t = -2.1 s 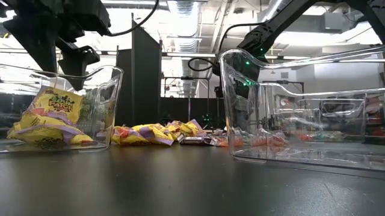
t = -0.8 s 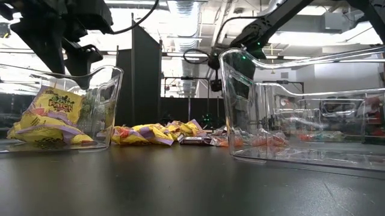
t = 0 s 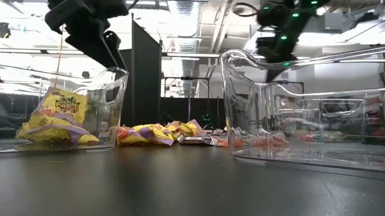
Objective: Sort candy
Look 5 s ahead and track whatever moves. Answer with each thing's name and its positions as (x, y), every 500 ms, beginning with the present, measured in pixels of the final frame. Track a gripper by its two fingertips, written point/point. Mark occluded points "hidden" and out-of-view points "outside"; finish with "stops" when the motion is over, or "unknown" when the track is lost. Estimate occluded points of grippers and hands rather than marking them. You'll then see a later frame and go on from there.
teal wrapped candy: (262, 88) (297, 131) (297, 133) stops
yellow candy packet: (148, 131) (148, 131) (147, 131) (147, 132) (147, 126) (153, 95) (119, 35) (98, 66) (83, 122) stops
robot's left gripper: (125, 72)/(114, 69) (145, 64)/(144, 61) (151, 104)/(150, 99) (154, 135)/(153, 132) (155, 127)/(154, 126) (162, 81)/(162, 81) (129, 5)/(129, 5) (88, 65)/(81, 60) (106, 72)/(95, 68) (129, 60)/(125, 59) (138, 57)/(134, 57)
robot's right gripper: (270, 83)/(270, 83) (303, 99)/(307, 98) (274, 85)/(283, 85) (262, 77)/(270, 78) (262, 77)/(270, 78) (262, 77)/(270, 78) (262, 80)/(270, 80) (249, 66)/(256, 67) (251, 69)/(253, 71) (225, 87)/(225, 88) (195, 102)/(196, 103)

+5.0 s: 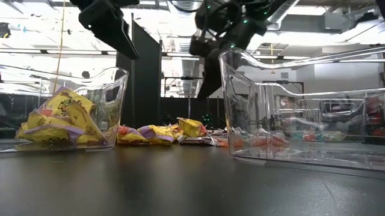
yellow candy packet: (191, 128) (191, 127) (190, 127) (189, 126) (156, 90) (108, 23) (31, 131) stops
robot's left gripper: (138, 57)/(134, 57) (140, 65)/(138, 67) (133, 65)/(131, 67) (122, 58)/(120, 61) (103, 39)/(106, 40) (100, 39)/(104, 39) (104, 39)/(109, 38) (122, 47)/(125, 46) (141, 48)/(144, 45) (155, 85)/(156, 82) (168, 114)/(168, 112)
robot's right gripper: (195, 102)/(196, 103) (188, 112)/(190, 112) (187, 124)/(190, 123) (185, 123)/(186, 123) (150, 79)/(150, 79) (107, 7)/(107, 7) outside/(109, 4) (162, 0)/(162, 9) (222, 75)/(225, 78) (225, 76)/(226, 78) (228, 77)/(228, 80)

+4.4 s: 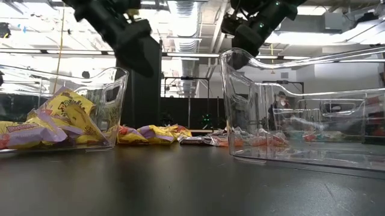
yellow candy packet: (160, 131) (160, 131) (160, 131) (160, 132) (160, 131) (164, 125) (156, 77) (95, 58) (73, 104) (70, 115) (70, 115)
robot's left gripper: (151, 78)/(152, 75) (165, 110)/(165, 109) (159, 118)/(157, 116) (153, 131)/(149, 127) (153, 132)/(151, 131) (156, 127)/(156, 127) (155, 72)/(155, 72) (92, 54)/(92, 54) (87, 77)/(68, 71) (117, 57)/(109, 56) (134, 43)/(128, 43)
robot's right gripper: (222, 73)/(223, 76) (227, 78)/(228, 80) (230, 76)/(227, 78) (226, 72)/(223, 74) (223, 70)/(221, 72) (222, 70)/(220, 72) (219, 67)/(217, 69) (214, 64)/(214, 66) (221, 71)/(220, 73) (243, 100)/(243, 100) (244, 120)/(244, 118)

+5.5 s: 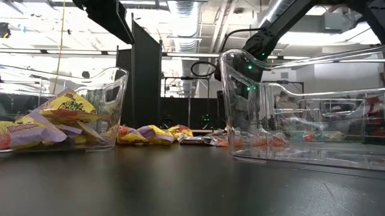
pale green wrapped candy: (241, 135) (241, 129) (251, 99) (289, 89) (294, 131) stops
robot's left gripper: (134, 43)/(129, 42) (135, 42)/(131, 41) (136, 45)/(132, 44) (138, 54)/(133, 55) (138, 55)/(133, 57) (143, 50)/(140, 53) (141, 47)/(139, 49) (133, 37)/(132, 36) stops
robot's right gripper: (237, 138)/(237, 136) (238, 132)/(238, 131) (238, 86)/(238, 86) (289, 80)/(290, 80) (276, 83)/(284, 83) (238, 102)/(240, 103) (215, 118)/(217, 118) (200, 125)/(201, 125) (194, 127)/(194, 128) (188, 145)/(190, 143) (195, 147)/(197, 145)

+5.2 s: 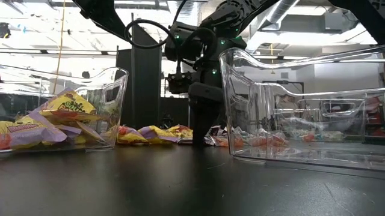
brown wrapped chocolate bar: (192, 141) (191, 141) (185, 141) (186, 139) (186, 139) (186, 139) (186, 139) (186, 139) (181, 125) (178, 88) (192, 61)
robot's right gripper: (195, 147)/(197, 145) (193, 146)/(193, 145) (187, 133)/(187, 133) (198, 127)/(197, 127) (197, 129)/(196, 125) (205, 140)/(204, 135) (203, 143)/(203, 139) (203, 147)/(203, 145) (198, 138)/(198, 138) (196, 87)/(196, 87) (201, 58)/(201, 58)

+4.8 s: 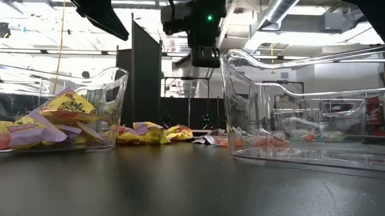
brown wrapped chocolate bar: (183, 62) (205, 59) (264, 15) (290, 108) (293, 142) stops
yellow candy packet: (171, 132) (171, 132) (171, 132) (171, 132) (171, 132) (171, 132) (168, 133) (163, 128) (150, 93) (127, 29) (94, 31)
robot's left gripper: (128, 38)/(127, 36) (126, 40)/(126, 38) (129, 45)/(129, 42) (132, 43)/(132, 39) (138, 53)/(139, 51) (147, 99)/(150, 96) (157, 135)/(162, 133) (157, 138)/(157, 138) (161, 76)/(161, 76) outside (96, 44)/(96, 44)
robot's right gripper: (197, 57)/(197, 57) (220, 57)/(220, 57) (279, 16)/(279, 16) (327, 55)/(317, 52) (260, 19)/(256, 19) (233, 8)/(233, 12) (234, 17)/(237, 20) (234, 27)/(237, 28) (234, 30)/(238, 31) (234, 33)/(239, 33) (235, 36)/(240, 36)

